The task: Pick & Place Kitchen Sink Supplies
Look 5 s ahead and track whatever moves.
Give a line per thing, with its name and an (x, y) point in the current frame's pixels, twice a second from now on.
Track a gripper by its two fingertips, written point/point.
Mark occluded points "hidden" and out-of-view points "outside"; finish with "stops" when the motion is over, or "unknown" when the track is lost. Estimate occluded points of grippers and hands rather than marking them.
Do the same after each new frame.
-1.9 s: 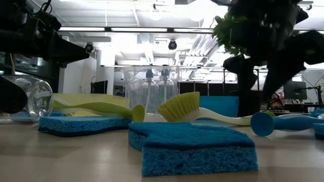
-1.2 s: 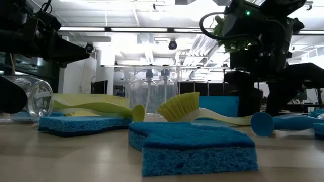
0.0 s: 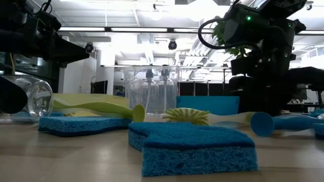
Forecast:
green and white dish brush: (219, 118) (223, 89) (239, 81) (230, 76) (221, 70) (216, 66) (210, 75) (207, 88) hidden hidden hidden
robot's right gripper: (264, 125)/(259, 123) (263, 100)/(260, 99) (274, 87)/(273, 88) (268, 88)/(268, 88) (239, 79)/(241, 81) (227, 74)/(230, 76) (216, 83)/(219, 85) (217, 96)/(220, 97) (216, 97)/(221, 99) (215, 88)/(219, 90) (213, 66)/(216, 70)

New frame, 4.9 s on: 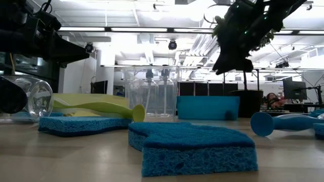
robot's right gripper: (213, 71)/(215, 74) (226, 50)/(226, 56) (244, 37)/(240, 45) (270, 31)/(257, 42) (302, 67)/(268, 75) (312, 113)/(271, 109) (312, 135)/(269, 126) (314, 133)/(275, 125) outside/(297, 124) outside/(307, 128) outside

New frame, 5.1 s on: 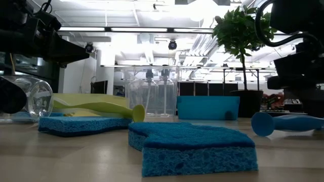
blue and white dish brush: (297, 122) (293, 117) (276, 95) (261, 84) (246, 74) (230, 69) (215, 69) (209, 86) (209, 93) hidden hidden
robot's right gripper: outside outside (308, 101)/(304, 101) (275, 79)/(274, 79) (253, 74)/(253, 74) (228, 75)/(229, 75) (215, 71)/(216, 72) (209, 88)/(211, 89) (210, 93)/(211, 94) (209, 93)/(212, 94) (214, 82)/(217, 83)

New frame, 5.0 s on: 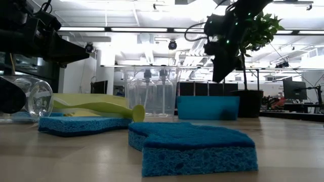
robot's right gripper: (214, 82)/(217, 83) (220, 69)/(222, 71) (256, 63)/(253, 66) (321, 44)/(307, 51) outside outside outside outside outside outside outside

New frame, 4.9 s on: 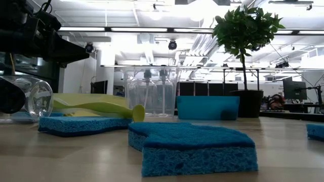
blue sponge: hidden (271, 42) (249, 37) (226, 28) (211, 18) (195, 7) (193, 3) (198, 3) (204, 3) (207, 2) (210, 3)
robot's left gripper: (88, 57)/(85, 53) (88, 57)/(85, 53) (88, 57)/(85, 52) (90, 48)/(88, 42) (92, 38)/(88, 31) (109, 39)/(106, 31) (162, 16)/(156, 7) (199, 8)/outside (206, 1)/outside outside outside
robot's right gripper: outside (279, 36)/(279, 36) (236, 24)/(236, 24) (218, 19)/(218, 19) outside outside outside outside outside outside outside

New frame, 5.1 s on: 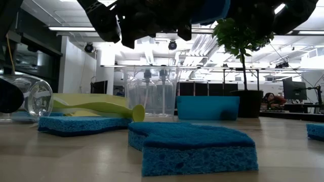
blue sponge: (211, 3) (209, 14) (188, 37) (151, 48) (119, 53) (119, 49) (122, 37) (117, 27) (96, 58) (87, 79) (97, 87)
clear plastic bin: (150, 91) (150, 91) (150, 91) (150, 91) (139, 88) stops
clear soap dispenser bottle: (147, 94) (147, 94) (147, 94) (147, 94) (141, 91) (142, 91) (144, 92) stops
clear soap dispenser bottle: (164, 93) (164, 93) (164, 93) (164, 93) (149, 90) (145, 90) (145, 94) (146, 101) (145, 103) stops
robot's left gripper: (205, 0)/outside (206, 18)/(206, 18) (185, 41)/(185, 41) (147, 49)/(147, 49) (115, 56)/(115, 56) (120, 56)/(120, 56) (129, 31)/(129, 31) (111, 24)/(111, 24) (82, 56)/(82, 56) (87, 81)/(87, 81) (96, 88)/(97, 88)
robot's right gripper: outside outside (208, 1)/(200, 10) (211, 8)/(202, 17) (211, 8)/(202, 17) (211, 9)/(202, 18) outside outside outside outside outside

